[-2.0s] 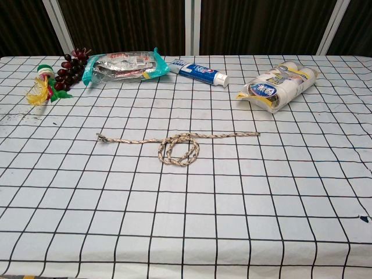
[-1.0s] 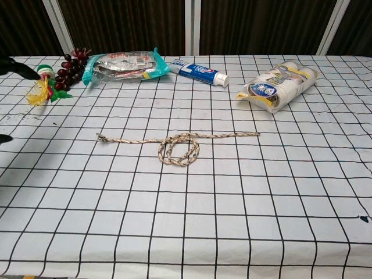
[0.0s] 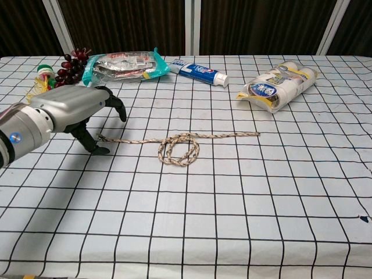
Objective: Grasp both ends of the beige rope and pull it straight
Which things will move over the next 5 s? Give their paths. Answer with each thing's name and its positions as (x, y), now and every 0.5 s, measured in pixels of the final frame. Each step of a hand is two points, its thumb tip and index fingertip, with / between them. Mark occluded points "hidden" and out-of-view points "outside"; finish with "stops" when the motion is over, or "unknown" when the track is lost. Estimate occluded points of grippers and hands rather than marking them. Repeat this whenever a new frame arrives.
beige braided rope: (178, 145) (178, 145) (178, 145) (178, 145) (179, 144) (179, 144) (177, 143) (172, 143) (170, 143) (168, 142) (166, 141)
left robot hand: (110, 152)/(124, 121) (114, 145)/(121, 126) (115, 144)/(119, 132) (115, 143)/(117, 136) (115, 140)/(115, 136) (115, 138)/(115, 134) (112, 135)/(112, 131) (106, 133)/(106, 130) (104, 131)/(104, 128) (103, 128)/(103, 126) (102, 123)/(102, 120)
right robot hand: outside outside outside outside outside outside outside (354, 111)/(324, 66) (279, 127)/(253, 92) (256, 133)/(235, 107) (247, 132)/(229, 110)

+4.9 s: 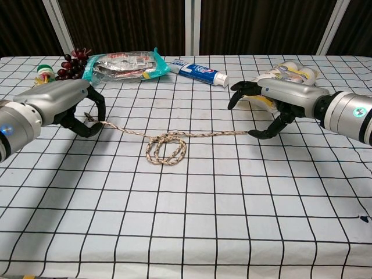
beige braided rope: (166, 141) (166, 141) (166, 141) (165, 140) (164, 140) (164, 140) (164, 140) (164, 139) (164, 137) (171, 134) (190, 137)
left robot hand: (102, 124)/(101, 121) (105, 120)/(103, 117) (103, 119)/(103, 116) (102, 119)/(102, 116) (101, 119)/(101, 116) (101, 119)/(101, 116) (99, 119)/(99, 116) (96, 116)/(96, 113) (86, 112)/(86, 110) (71, 113)/(71, 111) (57, 118)/(58, 116)
right robot hand: (248, 133)/(229, 109) (243, 132)/(227, 114) (239, 135)/(226, 120) (237, 137)/(226, 126) (237, 137)/(231, 130) (237, 137)/(234, 132) (238, 136)/(237, 132) (241, 133)/(241, 130) (252, 128)/(253, 124) (287, 127)/(288, 123) (341, 134)/(343, 130)

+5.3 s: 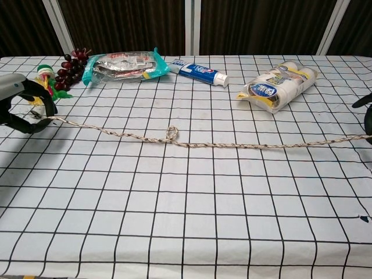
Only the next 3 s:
beige braided rope: (201, 141) (204, 147) (207, 148) (209, 149) (211, 150) (212, 151) (213, 152)
left robot hand: (50, 119)/(51, 116) (41, 121)/(42, 118) (36, 120)/(37, 117) (37, 124)/(38, 120) (38, 128)/(40, 124) (40, 130)/(41, 126) (36, 127)/(39, 121)
right robot hand: (367, 139)/(370, 135) (371, 146)/(371, 142) outside outside outside outside outside

